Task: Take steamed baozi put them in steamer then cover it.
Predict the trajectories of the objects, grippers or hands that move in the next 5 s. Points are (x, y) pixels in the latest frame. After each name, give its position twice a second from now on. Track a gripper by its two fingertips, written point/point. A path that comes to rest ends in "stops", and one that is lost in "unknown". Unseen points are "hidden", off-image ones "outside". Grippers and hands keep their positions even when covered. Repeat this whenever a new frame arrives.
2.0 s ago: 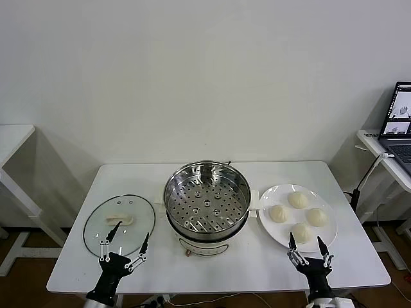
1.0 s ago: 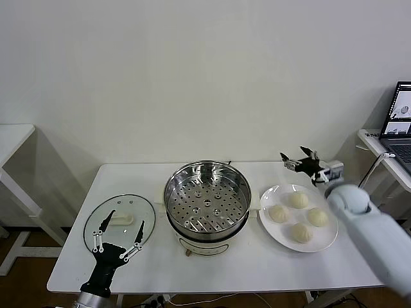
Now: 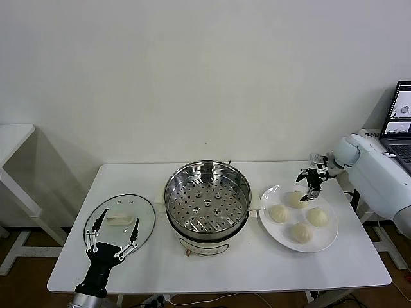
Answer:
white baozi: (298, 200) (297, 200) (294, 196) (281, 176) (263, 157) (229, 159) (213, 177) (206, 186) stops
robot's left gripper: (105, 211)/(138, 221) (105, 212)/(137, 221) (104, 211)/(136, 220) (102, 208)/(135, 217) (103, 206)/(136, 215) (102, 204)/(136, 213) (100, 203)/(134, 213) (97, 202)/(131, 211) (96, 201)/(131, 210) (100, 200)/(134, 209) (100, 200)/(134, 209)
robot's right gripper: (302, 184)/(306, 203) (302, 190)/(307, 209) (299, 193)/(304, 209) (289, 176)/(296, 192) (248, 143)/(263, 157) (217, 164)/(236, 171) (204, 180)/(223, 182) (198, 187)/(221, 189) (211, 170)/(235, 179) (265, 168)/(278, 189) (284, 195)/(290, 216)

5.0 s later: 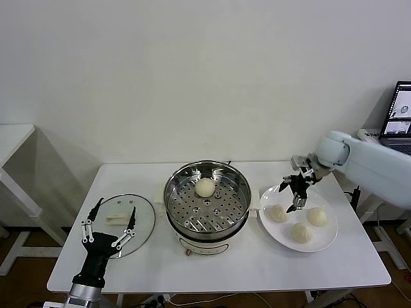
white baozi: (279, 214) (279, 214) (278, 213) (275, 195) (250, 178) (222, 183) (202, 199) (191, 207) (187, 209) stops
robot's left gripper: (100, 200)/(134, 209) (95, 199)/(130, 207) (95, 199)/(129, 207) (93, 196)/(128, 204) (92, 193)/(128, 201) (90, 192)/(126, 200) (91, 193)/(127, 200) (92, 193)/(128, 200) (92, 193)/(128, 201) (93, 194)/(129, 202) (91, 196)/(127, 204)
robot's right gripper: (284, 195)/(290, 216) (279, 201)/(283, 221) (281, 205)/(284, 221) (278, 187)/(284, 201) (244, 164)/(254, 179) (209, 182)/(219, 197) (195, 196)/(205, 211) (189, 200)/(198, 215) (187, 192)/(199, 212) (242, 175)/(257, 195) (290, 199)/(304, 219)

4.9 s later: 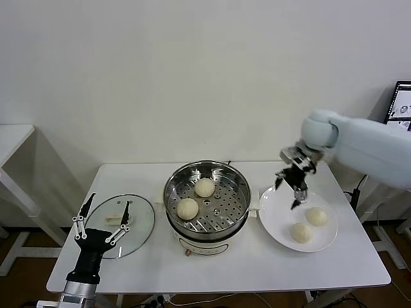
white baozi: (302, 232) (302, 232) (302, 232) (290, 219) (262, 187) (237, 179) (218, 207) (214, 219) stops
robot's left gripper: (92, 196)/(128, 204) (90, 198)/(126, 206) (88, 199)/(124, 206) (87, 198)/(123, 206) (89, 197)/(125, 205) (87, 197)/(123, 204) (86, 195)/(122, 202) (85, 195)/(121, 202) (84, 195)/(121, 202) (85, 195)/(122, 202) (88, 194)/(124, 202)
robot's right gripper: (285, 194)/(300, 214) (299, 213)/(312, 233) (300, 222)/(311, 243) (300, 221)/(309, 237) (267, 171)/(281, 185) (220, 179)/(241, 185) (209, 211)/(231, 210) (207, 224)/(228, 220) (204, 220)/(230, 216) (230, 179)/(254, 190) (298, 172)/(310, 193)

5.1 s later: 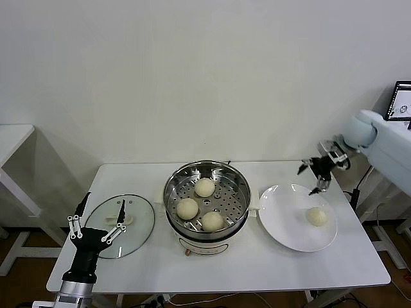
white baozi: (317, 217) (317, 217) (317, 217) (289, 201) (261, 185) (241, 179) (235, 190) (229, 199) stops
robot's left gripper: (87, 195)/(124, 202) (86, 196)/(122, 204) (86, 198)/(123, 206) (86, 196)/(123, 203) (87, 194)/(123, 202) (84, 193)/(121, 200) (83, 194)/(120, 200) (83, 194)/(119, 200) (82, 193)/(119, 199) (76, 189)/(113, 195) (70, 185)/(104, 193)
robot's right gripper: (305, 178)/(315, 199) (318, 201)/(325, 221) (319, 208)/(324, 226) (312, 196)/(318, 211) (269, 164)/(278, 179) (234, 175)/(245, 190) (228, 185)/(239, 200) (227, 191)/(239, 207) (225, 184)/(238, 203) (213, 144)/(215, 169) (262, 109)/(241, 124)

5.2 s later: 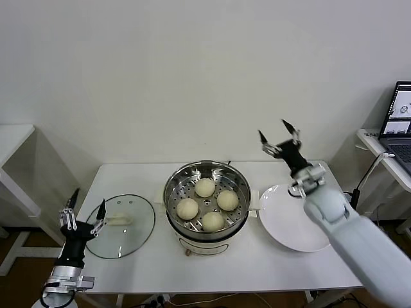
glass lid with white handle: (119, 226) (119, 226) (119, 226) (119, 226) (119, 226) (115, 221) (109, 215) (101, 195) (136, 178) (185, 186) (202, 194)
robot's left gripper: (77, 190)/(104, 200) (98, 217)/(110, 231) (107, 216)/(116, 229) (110, 206)/(119, 219) (112, 201)/(120, 214) (114, 203)/(118, 212) (115, 205)/(116, 207) (86, 177)/(88, 179) (116, 149)/(118, 151) (181, 161)/(182, 163) (201, 169)/(201, 172)
robot's right gripper: (289, 124)/(265, 133) (319, 170)/(293, 172) (322, 190)/(296, 189) (320, 197)/(294, 196) (320, 199)/(294, 199) (324, 194)/(297, 194) (323, 195)/(297, 194) (321, 196)/(295, 196) (322, 201)/(296, 200) (320, 202)/(295, 200) (318, 202)/(293, 201)

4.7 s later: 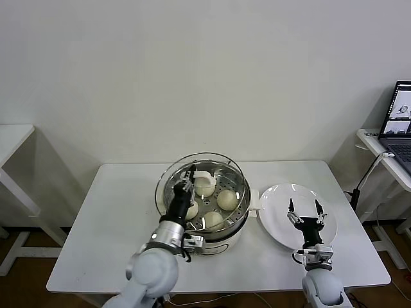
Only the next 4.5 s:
robot's left gripper: (192, 165)/(193, 168) (204, 169)/(205, 172) (207, 171)/(207, 174) (207, 172)/(207, 175) (206, 171)/(206, 178) (204, 167)/(206, 184) (192, 165)/(200, 186) (145, 156)/(172, 173) (105, 173)/(137, 181) (94, 182)/(124, 187)
robot's right gripper: (319, 202)/(294, 201) (318, 203)/(293, 201) (318, 202)/(293, 201) (317, 201)/(292, 200) (317, 200)/(292, 200) (316, 199)/(291, 198) (320, 195)/(294, 194) (317, 194)/(291, 193) (313, 196)/(288, 195) (309, 197)/(284, 196)

